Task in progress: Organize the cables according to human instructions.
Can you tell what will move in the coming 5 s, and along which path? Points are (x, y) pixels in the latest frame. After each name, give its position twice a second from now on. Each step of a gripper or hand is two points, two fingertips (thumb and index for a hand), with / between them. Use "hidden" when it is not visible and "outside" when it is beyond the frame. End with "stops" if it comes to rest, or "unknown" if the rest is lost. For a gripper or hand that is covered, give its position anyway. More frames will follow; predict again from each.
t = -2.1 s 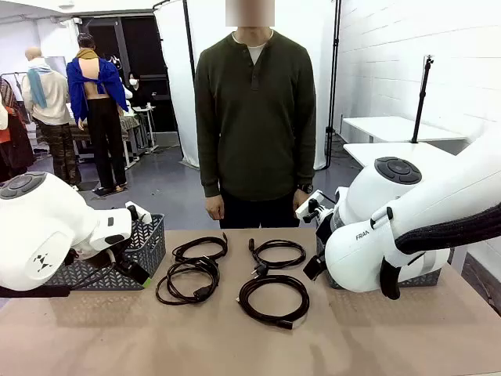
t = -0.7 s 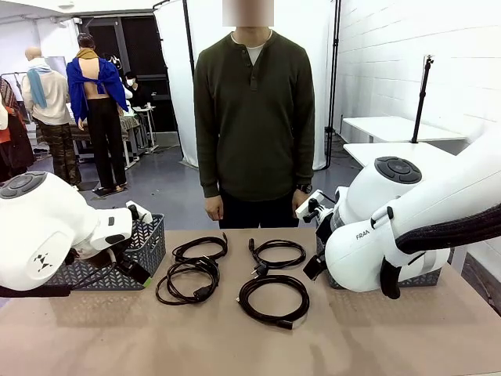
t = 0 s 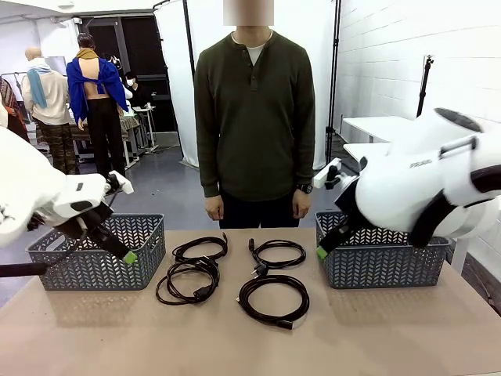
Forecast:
hand on the left: (222, 218)/(217, 220) (222, 218)/(218, 220) (223, 217)/(218, 219) (225, 217)/(220, 220) (231, 215)/(226, 218) (238, 213)/(233, 216) (239, 212)/(235, 214) (231, 213)/(226, 216) (223, 215)/(218, 217) stops
hand on the right: (294, 215)/(298, 219) (294, 215)/(298, 218) (295, 215)/(299, 218) (319, 210)/(328, 215) (335, 208)/(348, 213) (342, 208)/(359, 212) (347, 207)/(365, 211) stops
robot's left gripper: (133, 261)/(114, 245) (118, 247)/(102, 233) stops
robot's right gripper: (341, 240)/(318, 256) (356, 226)/(335, 240) (357, 222)/(336, 235) (358, 222)/(337, 235) (358, 222)/(337, 235) (358, 222)/(337, 235) (358, 222)/(337, 235) (358, 222)/(337, 235) (358, 222)/(337, 235) (341, 227)/(320, 241) (308, 246)/(286, 263)

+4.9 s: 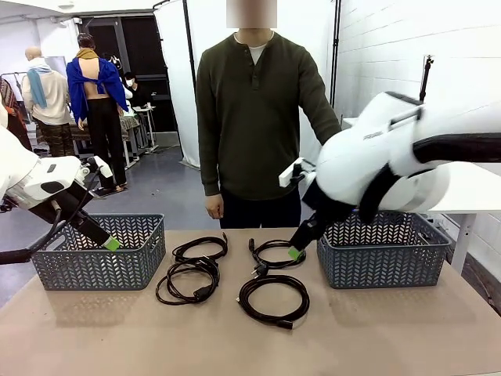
robot's right gripper: (313, 240)/(292, 256) (301, 258)/(280, 277) (301, 257)/(280, 277) (299, 261)/(278, 281) (283, 274)/(263, 296) (272, 283)/(254, 306) (270, 291)/(254, 314) (270, 298)/(255, 322) (268, 303)/(253, 326) (268, 307)/(254, 329) (266, 309)/(253, 332)

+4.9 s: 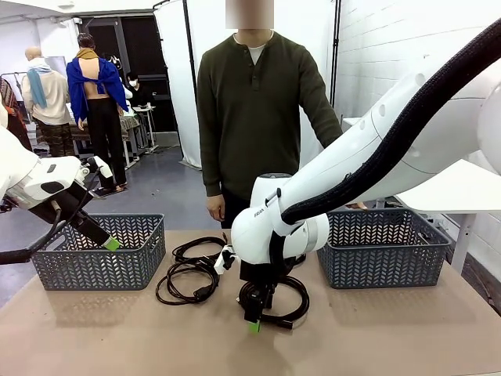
coiled black cable: (273, 302) (273, 302) (271, 300) (266, 294) (265, 268) (281, 241) (293, 231) (303, 226) (330, 210) (353, 203) (365, 207)
hand on the right: (348, 205)/(367, 208) (348, 206)/(367, 208) (348, 206)/(367, 208) (348, 206)/(367, 208) (347, 206)/(367, 208) (313, 211)/(321, 214) (298, 215)/(302, 219) stops
robot's right gripper: (266, 308)/(253, 331) (264, 310)/(255, 327) (261, 317)/(258, 322) (258, 319)/(256, 322) (257, 287)/(255, 290) (285, 259)/(286, 262) (302, 248)/(303, 251) (303, 248)/(304, 251) (332, 226)/(333, 229) (371, 219)/(372, 221) (377, 224)/(378, 227)

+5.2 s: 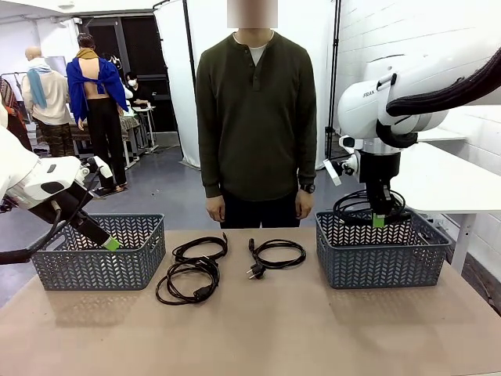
coiled black cable: (370, 208) (370, 208) (370, 209) (371, 216) (372, 243) (373, 259) stops
robot's right gripper: (377, 225)/(378, 227) (377, 225)/(378, 227) (374, 225)/(375, 228) (376, 232)/(377, 234) (375, 237)/(376, 239) (373, 229)/(379, 239) (369, 216)/(379, 232) (370, 216)/(379, 232) (369, 216)/(378, 232) (360, 212)/(362, 229) (348, 218)/(345, 237)

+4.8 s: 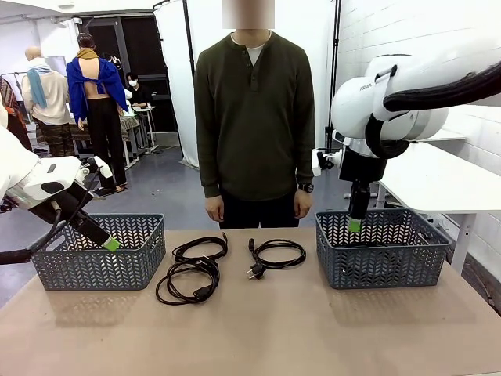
hand on the left: (222, 219)/(218, 222) (224, 219)/(219, 222) (225, 219)/(220, 221) (230, 218)/(226, 220) (235, 216)/(231, 219) (238, 214)/(234, 217) (238, 214)/(234, 216) (233, 215)/(229, 218) (228, 217)/(224, 220) stops
hand on the right: (295, 215)/(299, 219) (297, 216)/(301, 219) (309, 214)/(316, 218) (337, 207)/(349, 212) (352, 204)/(367, 209) (354, 205)/(371, 209) (355, 205)/(373, 209) (353, 206)/(373, 209) stops
robot's right gripper: (353, 213)/(352, 231) (340, 226)/(334, 245) (334, 230)/(328, 251) (335, 230)/(329, 250) (335, 230)/(329, 250) (335, 230)/(329, 250) (335, 230)/(329, 250) (333, 229)/(325, 248) (313, 226)/(294, 241) (292, 225)/(269, 237) (287, 228)/(264, 240)

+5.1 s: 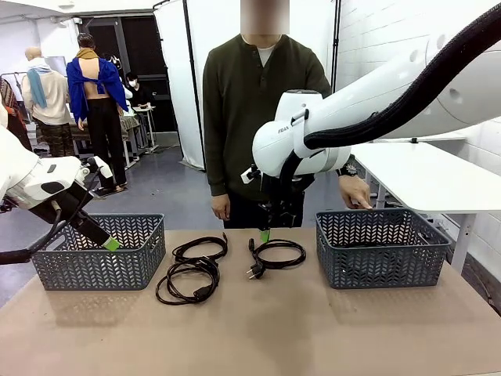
robot's right gripper: (287, 227)/(264, 239) (288, 227)/(264, 239) (286, 229)/(261, 240) (280, 235)/(253, 241) (276, 243)/(248, 248) (275, 244)/(247, 249) (274, 244)/(247, 250) (273, 251)/(246, 256) (272, 253)/(245, 258) (271, 257)/(245, 263) (270, 260)/(244, 265)

